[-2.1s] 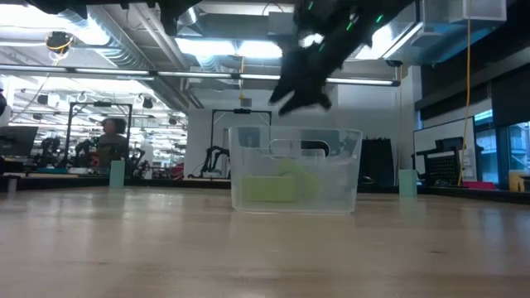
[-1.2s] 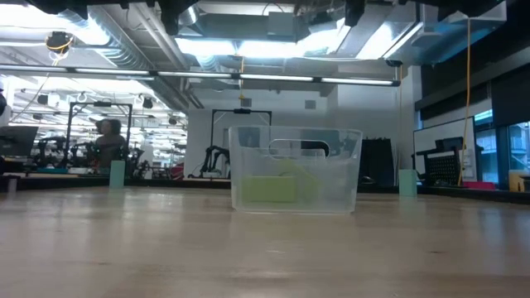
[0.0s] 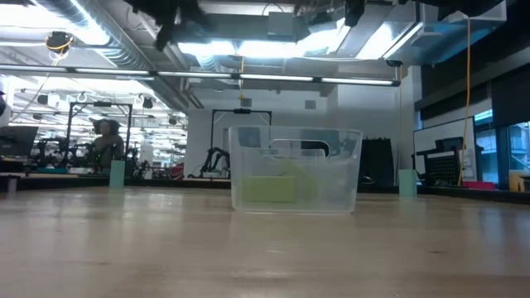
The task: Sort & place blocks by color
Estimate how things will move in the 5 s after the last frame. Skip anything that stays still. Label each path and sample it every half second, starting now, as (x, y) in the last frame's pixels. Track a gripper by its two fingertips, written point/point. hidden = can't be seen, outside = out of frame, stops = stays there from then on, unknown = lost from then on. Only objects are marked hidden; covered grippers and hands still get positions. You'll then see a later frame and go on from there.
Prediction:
mint green block: (117, 174) (117, 174) (117, 174) (117, 174) (117, 174) (118, 174) (122, 171) (130, 163) (137, 155) hidden hidden
robot's left gripper: (214, 36)/(219, 23) (138, 130)/(155, 129) (111, 150)/(129, 147) (112, 158)/(128, 155) (111, 167)/(128, 164) (109, 169)/(125, 166) (113, 174)/(129, 171) (114, 175)/(125, 173) (136, 157)/(140, 156) (203, 47)/(205, 43) outside

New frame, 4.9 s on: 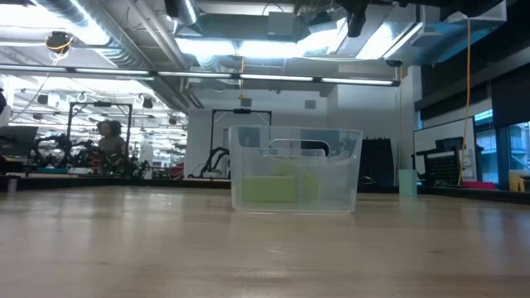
robot's right gripper: outside outside outside outside outside outside/(325, 3) outside (311, 49)/(312, 53) (304, 156)/(307, 158) (299, 167)/(302, 168) (295, 162)/(300, 165)

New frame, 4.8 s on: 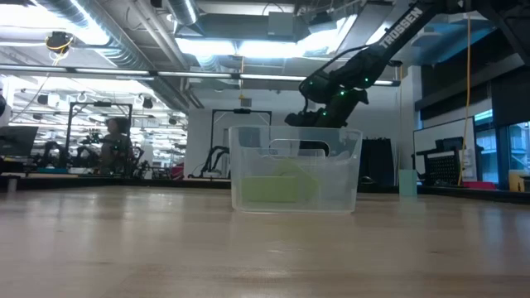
mint green block: (407, 183) (407, 183) (407, 183) (407, 183) (407, 183) (407, 183) (407, 183) (407, 183) (406, 183) (403, 183) (375, 148)
robot's right gripper: (297, 165)/(302, 168) (297, 123)/(304, 129) (338, 49)/(342, 70) outside outside/(356, 14) (382, 101)/(403, 104) (393, 147)/(415, 148) (394, 166)/(415, 166) (393, 178)/(414, 179) (395, 181)/(412, 182) (388, 164)/(400, 163)

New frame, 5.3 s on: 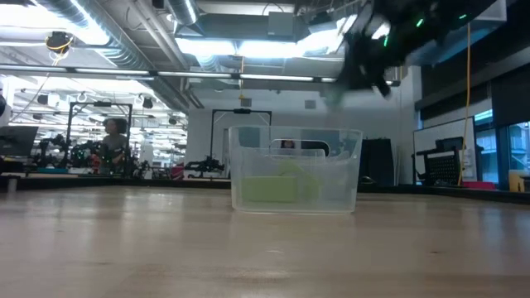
mint green block: (333, 98) hidden (315, 11) (307, 102) hidden hidden hidden hidden hidden hidden hidden
robot's right gripper: (329, 92)/(336, 98) outside outside (285, 93)/(292, 96) (291, 162)/(299, 165) (282, 159)/(304, 166) (304, 104)/(321, 113) outside/(349, 11) outside/(352, 1) stops

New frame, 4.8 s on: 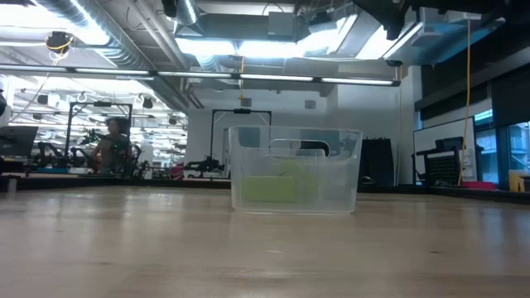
robot's right gripper: outside/(352, 1) outside/(363, 31) outside outside outside outside outside outside outside outside outside

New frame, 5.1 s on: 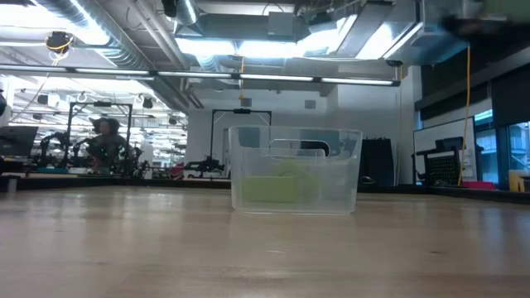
mint green block: (507, 7) (278, 3) hidden hidden hidden hidden (281, 74) (295, 135) (294, 153) (294, 158) hidden
robot's right gripper: outside/(516, 3) outside/(271, 4) outside outside outside outside (273, 82)/(276, 84) (291, 139)/(294, 140) (291, 158)/(294, 160) (292, 161)/(296, 162) (294, 170)/(298, 172)

